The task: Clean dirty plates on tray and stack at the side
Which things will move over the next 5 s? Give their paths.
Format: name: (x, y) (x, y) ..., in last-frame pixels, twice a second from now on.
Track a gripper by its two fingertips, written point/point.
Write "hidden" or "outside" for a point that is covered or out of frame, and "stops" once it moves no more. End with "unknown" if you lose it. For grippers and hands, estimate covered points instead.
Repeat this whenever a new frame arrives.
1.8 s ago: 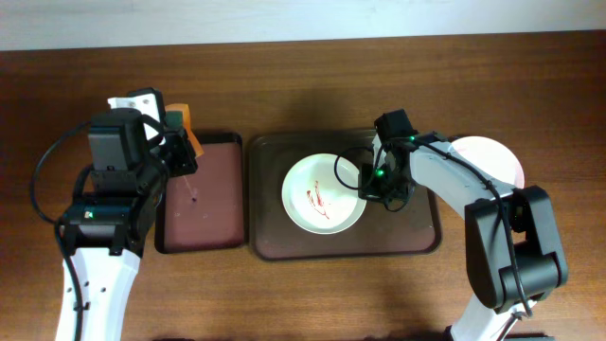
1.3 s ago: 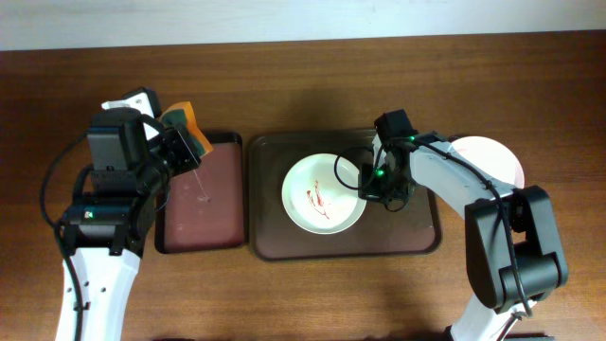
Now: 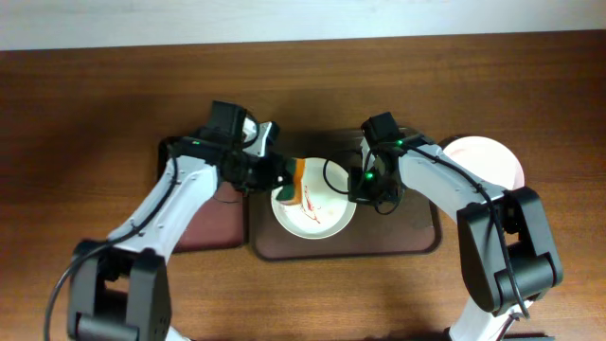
green and orange sponge: (291, 181) (292, 182) (290, 182) (288, 184) (286, 189) (216, 186) (200, 189) (203, 195) (202, 195) stops
white plate: (313, 198) (312, 197) (311, 195) (310, 195) (312, 198) (312, 199) (312, 199) (312, 199) (327, 191) (345, 181) (364, 172)
robot's left gripper: (288, 178)/(288, 178) (327, 203)/(327, 203) (313, 206)/(313, 206) (279, 176)/(279, 176) (284, 184)/(284, 184) (200, 166)/(200, 166) (193, 174)/(215, 174) (201, 180)/(205, 180) (188, 192)/(203, 191) (196, 205)/(211, 204) (184, 169)/(208, 166)
robot's right gripper: (353, 199)/(353, 199) (353, 199)/(353, 199) (352, 201)/(353, 201) (353, 202)/(353, 202) (353, 202)/(353, 202) (354, 203)/(354, 203) (354, 203)/(354, 203) (354, 203)/(354, 203) (354, 203)/(354, 203) (355, 203)/(355, 203) (396, 172)/(396, 172)

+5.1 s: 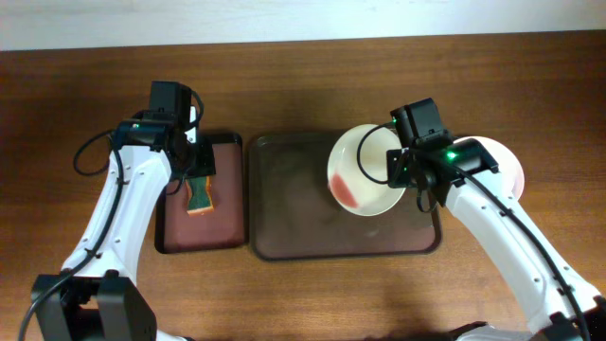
white plate: (367, 170) (390, 153) (396, 187) (390, 202) (390, 202) (392, 182) (394, 163) (396, 146) (458, 149) (485, 161) (477, 167)
robot's left gripper: (184, 167)/(208, 164) (181, 166)/(212, 161) (181, 168)/(212, 163) (181, 169)/(212, 163) (181, 170)/(212, 164) (181, 170)/(212, 165) (181, 171)/(212, 166) (181, 171)/(212, 166) (178, 173)/(215, 167) (178, 174)/(215, 168) (170, 212)/(218, 204)
robot's right gripper: (409, 166)/(409, 166) (410, 145)/(410, 145) (415, 138)/(415, 138) (412, 192)/(456, 210) (409, 230)/(424, 240) (413, 229)/(413, 229) (438, 171)/(438, 171) (430, 149)/(430, 149) (473, 149)/(474, 149) (492, 170)/(516, 194) (383, 194)/(426, 191)

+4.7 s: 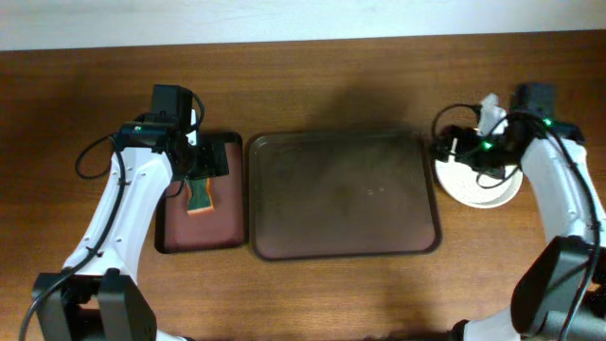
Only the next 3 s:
robot's left gripper: (173, 172)/(220, 164) (167, 230)/(216, 222) (159, 231)/(212, 225) (160, 231)/(213, 226) (160, 231)/(213, 226) (150, 213)/(201, 210) (156, 216)/(208, 217)
robot's right gripper: (437, 153)/(473, 167) (393, 208)/(439, 204) (436, 239)/(492, 230) (428, 199)/(480, 193) (417, 209)/(467, 202) stops

